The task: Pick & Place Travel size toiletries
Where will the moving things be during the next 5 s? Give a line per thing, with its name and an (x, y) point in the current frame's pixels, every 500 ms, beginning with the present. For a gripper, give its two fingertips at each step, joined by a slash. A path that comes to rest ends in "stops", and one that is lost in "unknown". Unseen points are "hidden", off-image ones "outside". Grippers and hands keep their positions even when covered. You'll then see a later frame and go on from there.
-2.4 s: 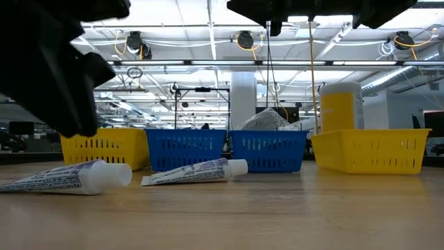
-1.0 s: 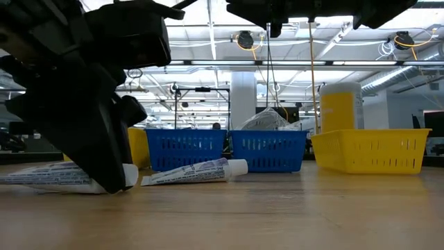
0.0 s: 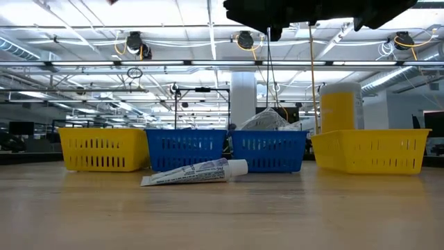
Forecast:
white travel toothpaste tube: hidden hidden hidden (223, 1) (230, 1) (236, 2) (243, 3) (286, 38) (319, 86) (343, 121) (366, 156)
robot's left gripper: outside outside outside outside outside outside outside outside outside (225, 35)/(227, 23) (219, 47)/(219, 35)
robot's right gripper: (224, 6)/(227, 15) (225, 3)/(227, 13) outside/(227, 5) outside/(229, 8) (227, 6)/(230, 13) (230, 16)/(230, 16) (240, 21)/(240, 21) (294, 59)/(294, 59) (347, 101)/(347, 101) (379, 124)/(379, 124) (380, 132)/(379, 133)

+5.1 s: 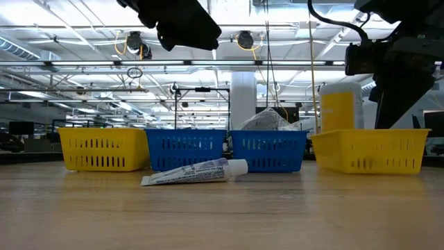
white travel toothpaste tube: (197, 172) (197, 172) (197, 172) (197, 172) (196, 172) (197, 164) (216, 121) hidden hidden hidden (242, 1)
robot's left gripper: (219, 49)/(220, 37) (230, 85)/(231, 73) (238, 132)/(242, 125) (234, 145)/(239, 143) (231, 169)/(235, 170) (235, 172)/(236, 172) (257, 113)/(259, 110) outside outside outside outside
robot's right gripper: (380, 132)/(379, 133) (366, 117)/(364, 119) (359, 101)/(357, 104) (355, 97)/(353, 100) (355, 97)/(353, 99) (354, 96)/(352, 99) (354, 96)/(352, 99) (334, 72)/(332, 76) (288, 21)/(287, 25) (261, 8)/(262, 12) (254, 3)/(255, 8)

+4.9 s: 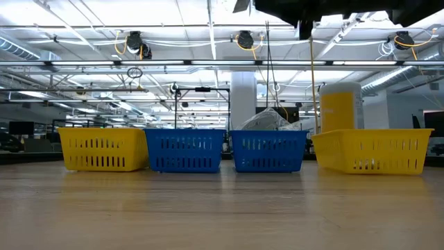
white travel toothpaste tube: (242, 1) (243, 1) (243, 1) (245, 1) (247, 2) (254, 7) (278, 37) (324, 87) (347, 112) (359, 130) (369, 149)
robot's left gripper: outside outside outside outside outside outside outside (217, 36)/(228, 37) (212, 61)/(222, 62) (211, 71)/(221, 70) (210, 72)/(220, 72)
robot's right gripper: (255, 1)/(256, 6) (246, 2)/(248, 11) (244, 7)/(246, 15) (244, 13)/(244, 13) (246, 16)/(246, 16) (255, 16)/(255, 16) (288, 53)/(288, 53) (345, 97)/(345, 97) (371, 122)/(371, 122) (384, 128)/(384, 128) (376, 124)/(375, 126)

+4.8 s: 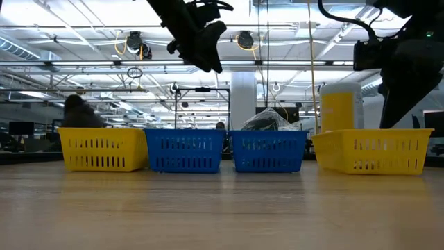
robot's left gripper: (210, 71)/(220, 71) (212, 82)/(223, 79) (210, 127)/(224, 123) (211, 139)/(225, 135) (209, 139)/(223, 135) (211, 148)/(225, 144) (207, 150)/(221, 146) (203, 160)/(217, 157) (206, 153)/(215, 154) (211, 153)/(212, 157) (202, 151)/(203, 155)
robot's right gripper: (386, 128)/(385, 128) (363, 116)/(360, 118) (357, 107)/(355, 110) (355, 106)/(352, 108) (352, 103)/(350, 105) (350, 101)/(348, 103) stops

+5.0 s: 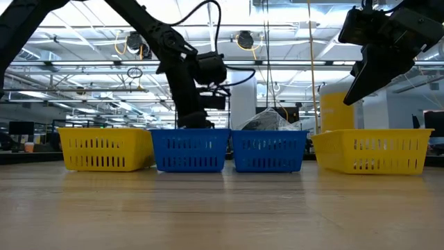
white travel toothpaste tube: hidden hidden hidden hidden hidden hidden hidden hidden (212, 98) (243, 33) (264, 6)
blue plastic basket: (190, 150) (189, 150) (189, 150) (189, 150) (189, 150) (189, 150) (177, 149) stops
robot's left gripper: (202, 151)/(203, 155) (202, 147)/(200, 151) (204, 146)/(201, 150) (211, 145)/(209, 147) (211, 151)/(210, 153) (211, 159)/(210, 160) (211, 163)/(210, 164) (209, 155)/(209, 156) (218, 100)/(219, 100) (259, 23)/(259, 20) outside
robot's right gripper: (349, 101)/(347, 103) (346, 101)/(345, 103) (347, 101)/(345, 103) (347, 101)/(345, 103) (347, 101)/(345, 103) (346, 100)/(344, 102) (345, 99)/(343, 102) (345, 99)/(343, 102) (329, 81)/(327, 84) (316, 62)/(314, 66) (302, 33)/(299, 38)

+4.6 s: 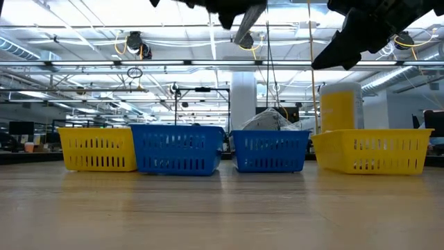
white travel toothpaste tube: (250, 19) (269, 2) hidden hidden hidden hidden hidden hidden hidden hidden hidden
robot's left gripper: (265, 5)/(265, 2) outside outside outside outside outside outside outside outside outside outside
robot's right gripper: (316, 63)/(314, 67) (299, 21)/(296, 27) outside outside outside outside outside outside outside outside outside

